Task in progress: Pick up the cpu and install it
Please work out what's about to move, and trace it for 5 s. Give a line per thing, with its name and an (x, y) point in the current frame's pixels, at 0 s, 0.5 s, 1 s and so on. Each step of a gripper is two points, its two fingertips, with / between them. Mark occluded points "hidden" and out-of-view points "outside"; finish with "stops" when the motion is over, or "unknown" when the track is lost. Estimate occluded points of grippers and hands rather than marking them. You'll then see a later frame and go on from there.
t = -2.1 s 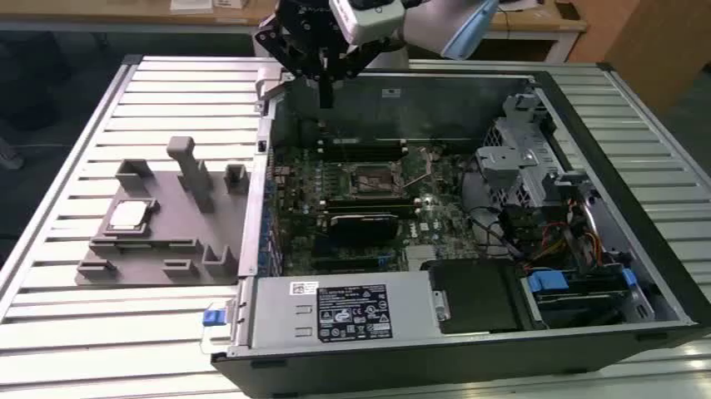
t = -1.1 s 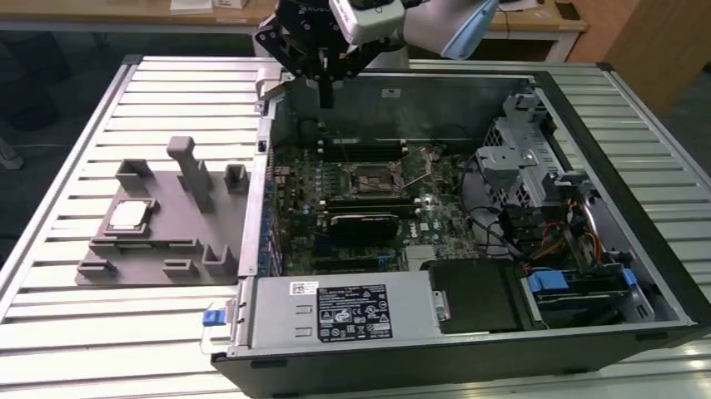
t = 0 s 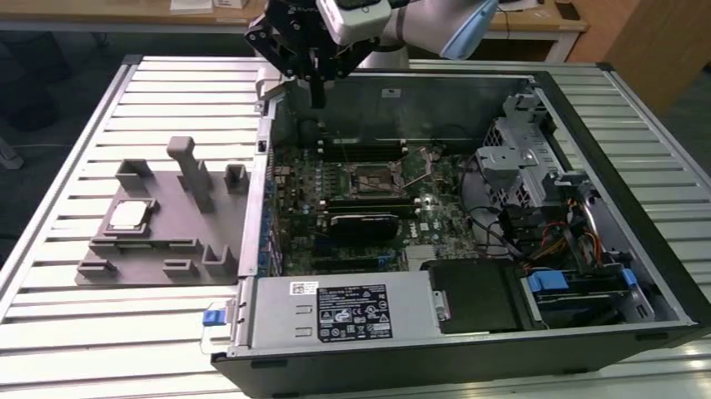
gripper: (321, 113)/(321, 113) (315, 114)/(314, 113) (308, 114)/(308, 114) (300, 114)/(300, 114) (293, 114)/(292, 114) (287, 115)/(286, 115) (283, 115)/(282, 115) (281, 115)/(280, 115) (278, 115)/(277, 115) (274, 116)/(274, 116) (269, 117)/(268, 117)

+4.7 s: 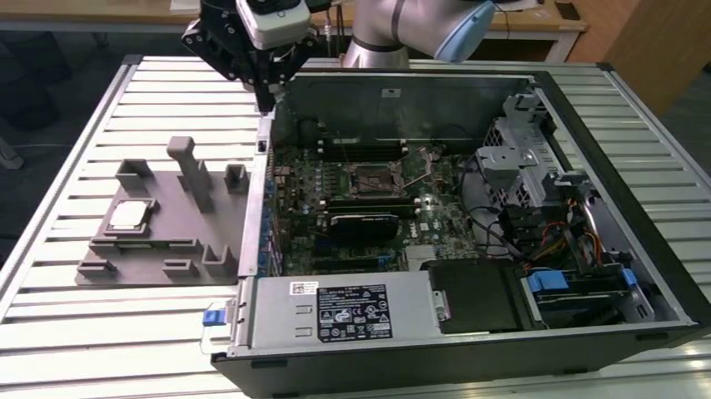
gripper: (272, 116)/(272, 116) (266, 117)/(265, 117) (257, 118)/(256, 118) (248, 119)/(247, 119) (240, 120)/(240, 120) (232, 121)/(232, 121) (225, 121)/(224, 121) (216, 122)/(215, 122) (207, 122)/(207, 122) (199, 123)/(199, 123) (192, 124)/(191, 124)

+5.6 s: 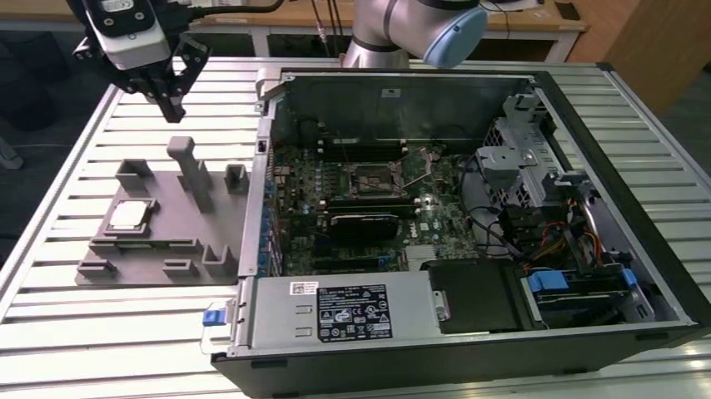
gripper: (183, 126)/(182, 126) (177, 128)/(176, 128) (169, 131)/(169, 131) (161, 134)/(161, 134) (154, 138)/(153, 138) (148, 142)/(148, 142) (143, 146)/(143, 146) (140, 151)/(139, 151) (136, 154)/(135, 154) (132, 158)/(132, 158) (130, 159)/(130, 159)

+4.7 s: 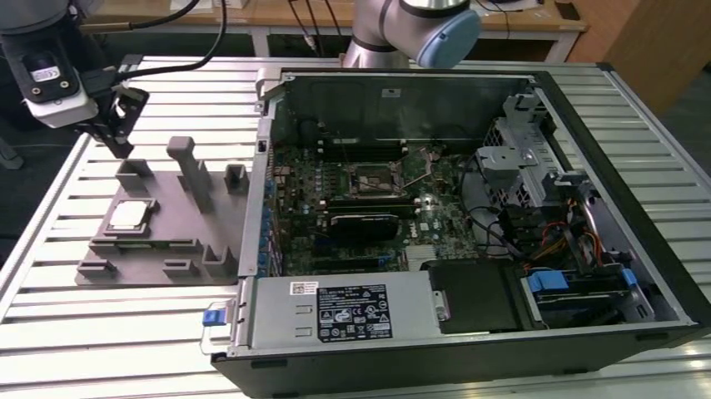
gripper: (131, 159)/(131, 159) (129, 159)/(129, 159) (129, 159)/(128, 159) (128, 160)/(128, 160) (127, 161)/(126, 161) (124, 165)/(123, 165) (123, 170)/(122, 170) (123, 176)/(123, 176) (123, 183)/(123, 183) (123, 189)/(122, 189) (124, 195)/(123, 195)

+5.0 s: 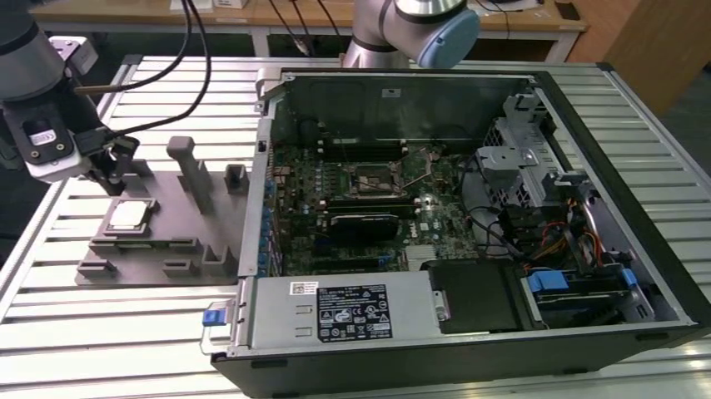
gripper: (124, 195)/(123, 195) (125, 200)/(125, 200) (127, 204)/(127, 204) (129, 207)/(129, 207) (130, 211)/(129, 211) (131, 213)/(131, 213) (133, 214)/(132, 214) (133, 215)/(132, 215) (133, 215)/(132, 215) (139, 215)/(126, 215) (145, 215)/(119, 214)

